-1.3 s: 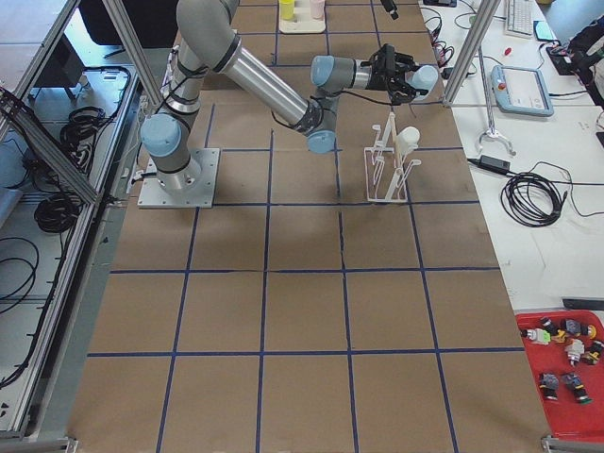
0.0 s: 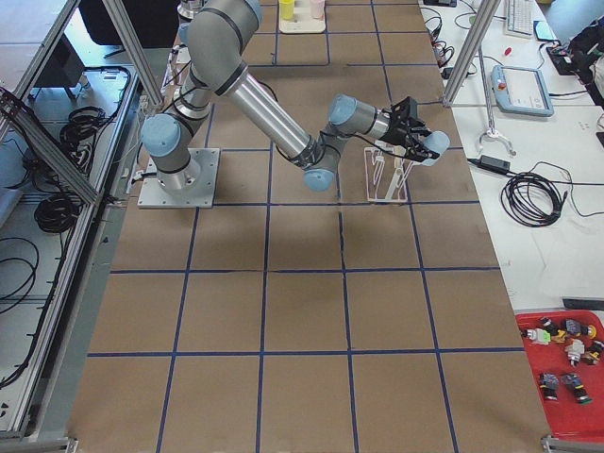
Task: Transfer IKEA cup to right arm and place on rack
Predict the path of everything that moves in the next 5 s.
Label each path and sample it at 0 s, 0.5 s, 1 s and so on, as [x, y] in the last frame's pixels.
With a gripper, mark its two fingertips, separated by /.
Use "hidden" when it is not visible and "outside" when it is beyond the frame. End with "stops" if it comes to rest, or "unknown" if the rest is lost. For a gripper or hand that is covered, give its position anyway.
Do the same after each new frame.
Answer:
light blue cup: [434, 147] [430, 151] [425, 156] [420, 162] [414, 168] stops
robot's right gripper: [437, 138]/[439, 156] [434, 146]/[435, 163] [428, 144]/[430, 161] [427, 146]/[428, 164] [427, 139]/[429, 162] [430, 123]/[432, 146] [411, 104]/[412, 129] [361, 91]/[362, 113] [328, 78]/[329, 98] [316, 58]/[318, 77] [314, 59]/[314, 78]

